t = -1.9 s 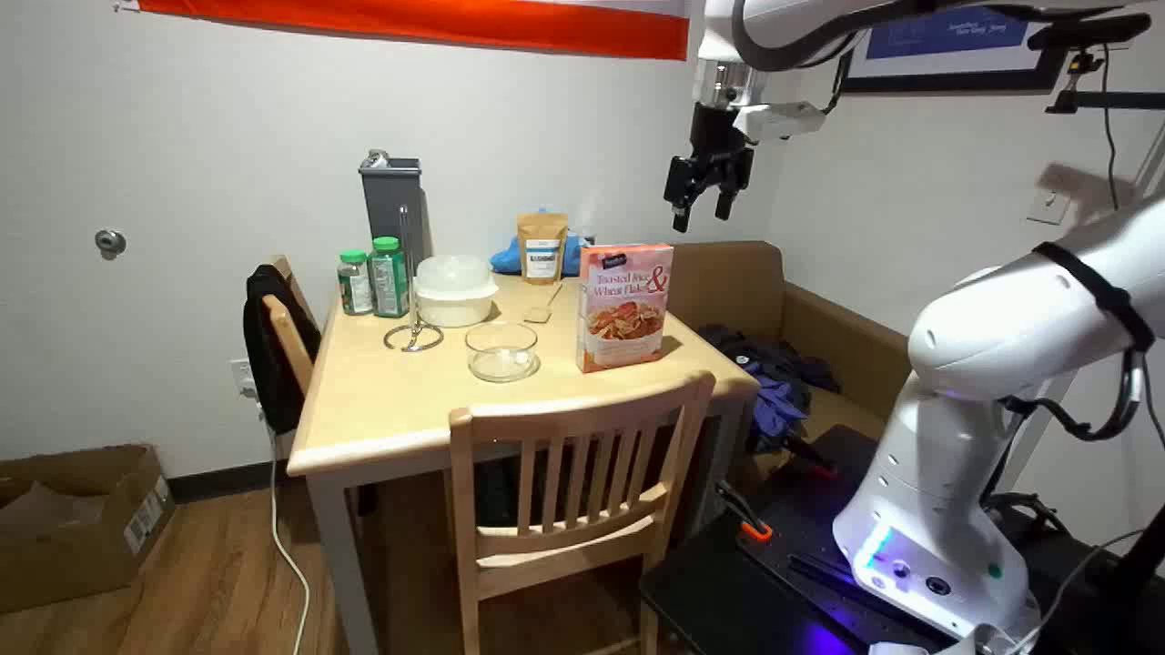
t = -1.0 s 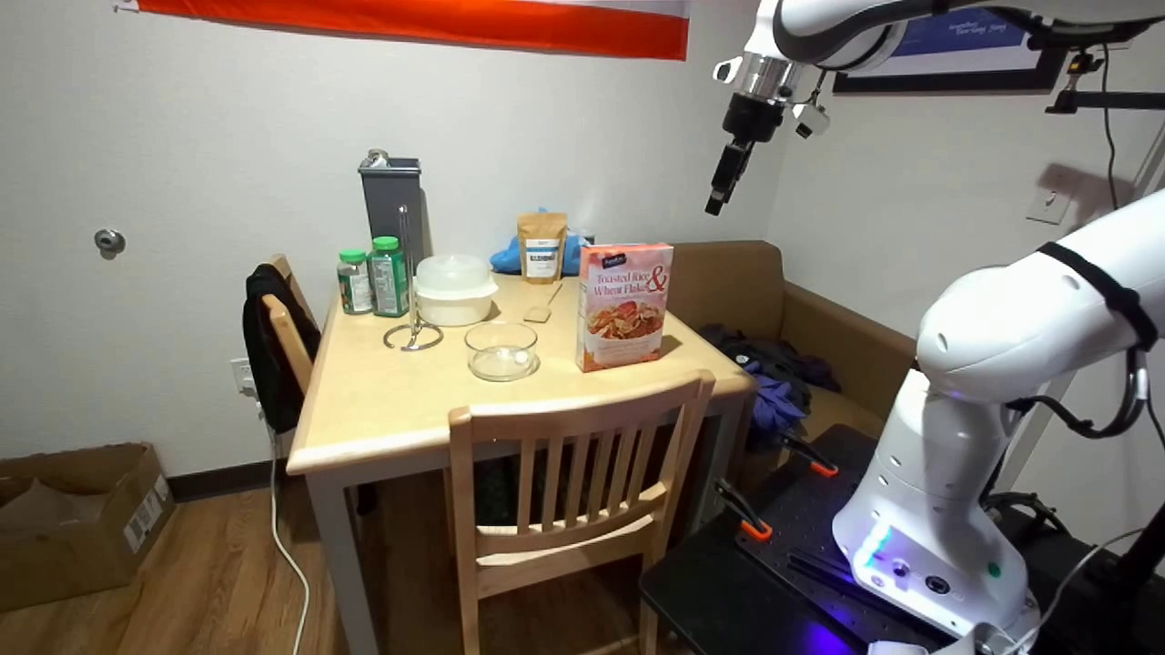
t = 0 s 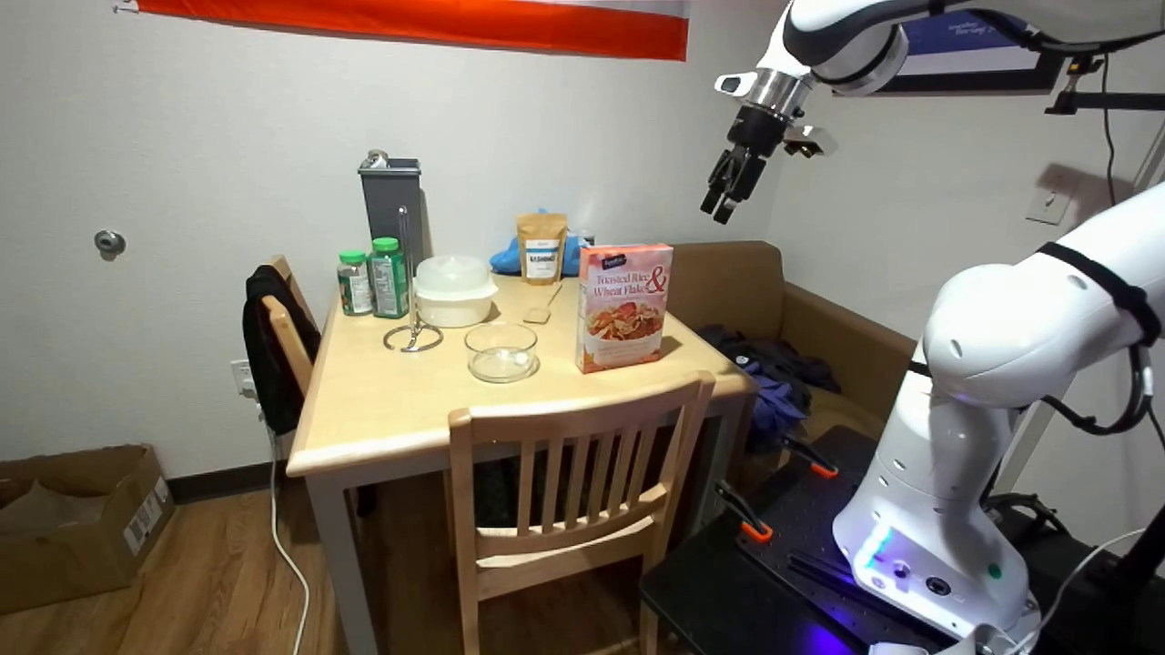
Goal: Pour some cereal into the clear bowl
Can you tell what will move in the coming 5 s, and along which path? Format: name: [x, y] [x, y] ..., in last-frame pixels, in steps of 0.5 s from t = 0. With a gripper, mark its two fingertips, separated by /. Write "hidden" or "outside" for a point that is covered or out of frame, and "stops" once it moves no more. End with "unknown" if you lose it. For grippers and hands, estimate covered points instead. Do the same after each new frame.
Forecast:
gripper: [704, 212]/[717, 222] [690, 217]/[713, 226] [686, 218]/[708, 226] [671, 216]/[686, 226] [668, 214]/[679, 225] [666, 226]/[677, 237] [672, 226]/[680, 237] [669, 236]/[686, 243] [665, 240]/[689, 242] [653, 235]/[676, 238] [647, 243]/[667, 245]

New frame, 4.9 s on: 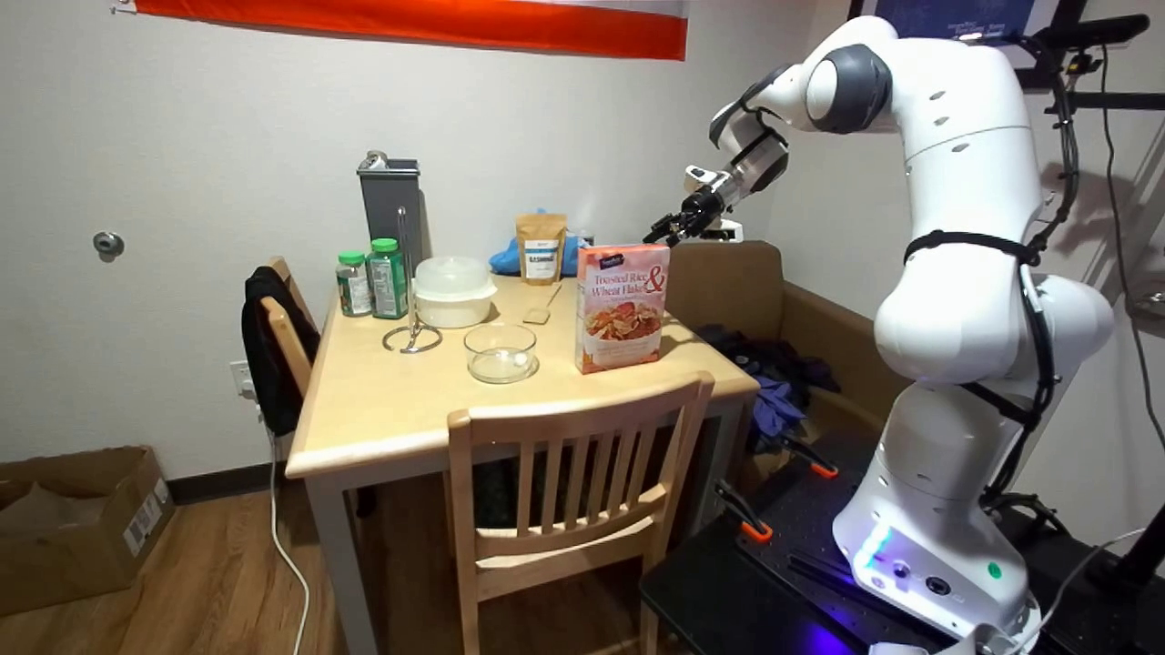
gripper: [647, 244]/[668, 246] [647, 242]/[666, 243] [650, 234]/[670, 236] [661, 233]/[681, 234] [665, 249]/[685, 251] [669, 249]/[687, 253] [668, 251]/[685, 256] [655, 252]/[672, 256] [645, 253]/[661, 258] [640, 260]/[655, 263] [639, 260]/[652, 264]

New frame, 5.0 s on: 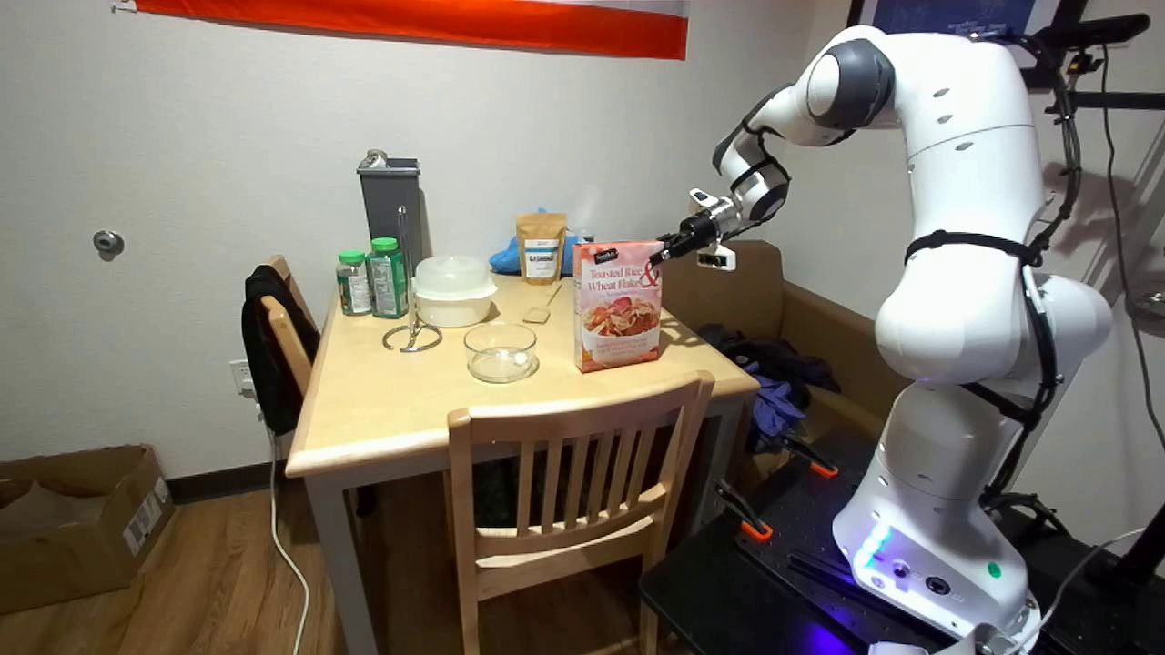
pink cereal box: [617, 306] [616, 305] [615, 303] [615, 294] [608, 278] [603, 269] [594, 258] [585, 255] [575, 253] [564, 247] [556, 247]
gripper: [639, 260]/[652, 264] [637, 258]/[645, 261] [635, 257]/[642, 259] [633, 245]/[642, 249] [617, 225]/[628, 230] [606, 221]/[618, 226] [593, 211]/[604, 217] [580, 216]/[592, 222] [563, 220]/[576, 226] [551, 214]/[565, 220] [541, 212]/[555, 218]

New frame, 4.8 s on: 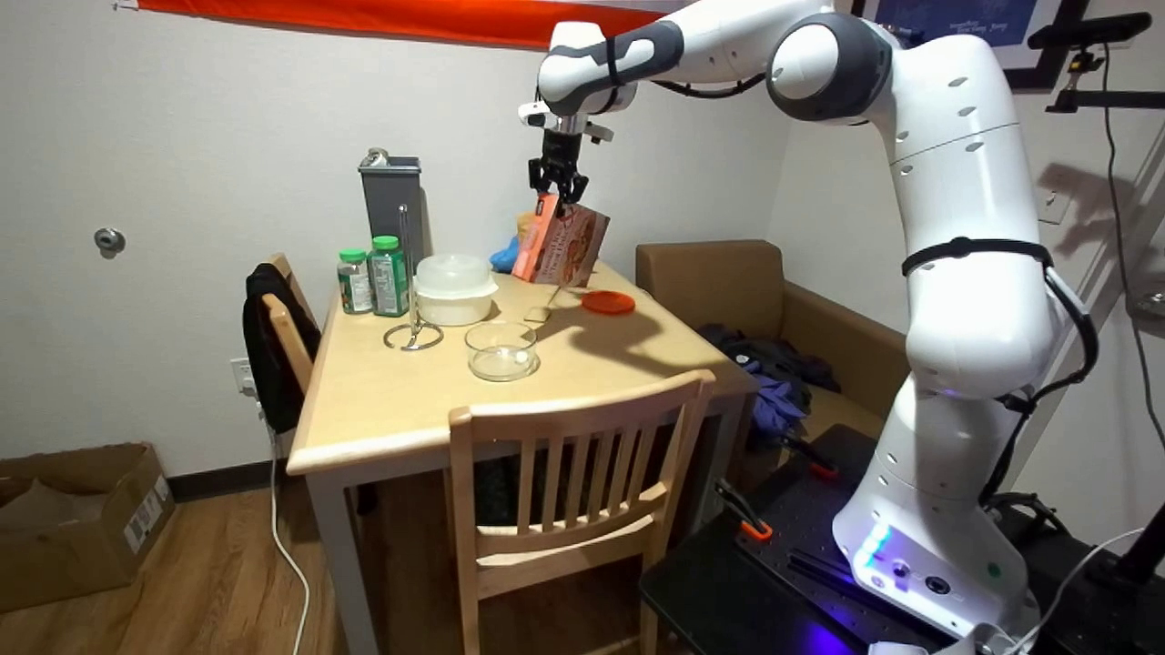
pink cereal box: [559, 244] [552, 251] [548, 258] [547, 265] [545, 269] [548, 260] [558, 239] [567, 225] [572, 238] [578, 251] [583, 262]
gripper: [545, 211]/[560, 218] [535, 217]/[551, 223] [530, 230]/[546, 236] [529, 239]/[546, 244] [529, 246]/[547, 251] [532, 229]/[548, 236] [553, 197]/[565, 206] [567, 175]/[576, 183] [587, 183]/[594, 188] [598, 199]/[604, 201] [600, 217]/[605, 220]

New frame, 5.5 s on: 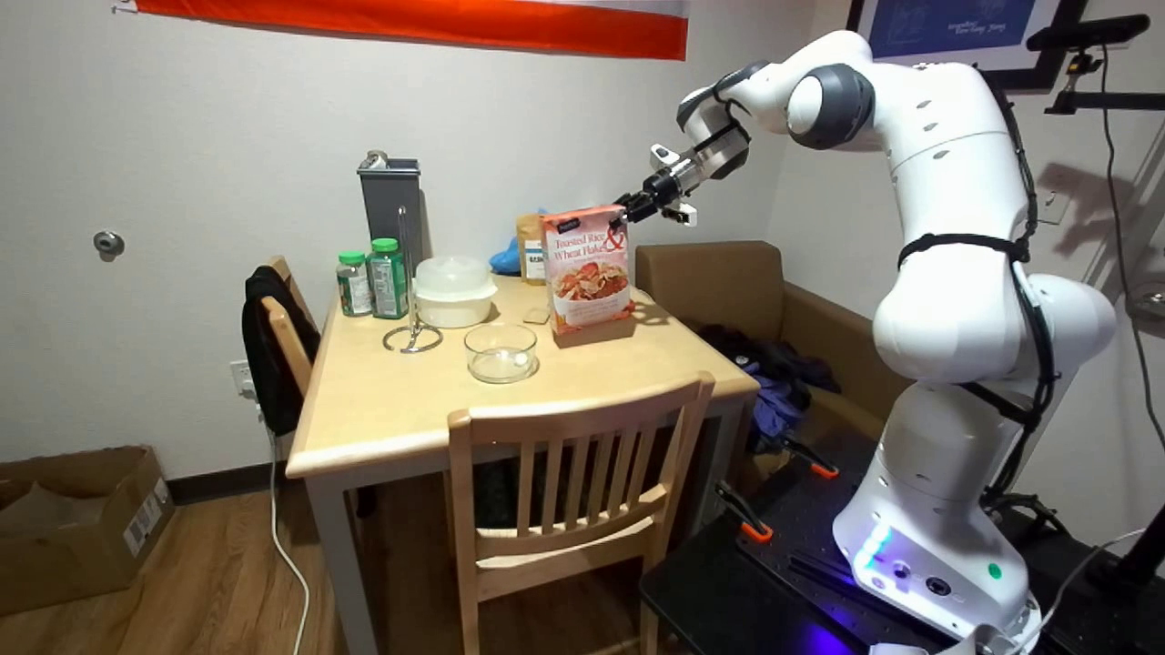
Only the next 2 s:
pink cereal box: [588, 269] [591, 281] [595, 291] stops
gripper: [605, 224]/[611, 227] [610, 233]/[618, 237] [615, 247]/[623, 251] [617, 250]/[624, 253] [617, 243]/[633, 249]

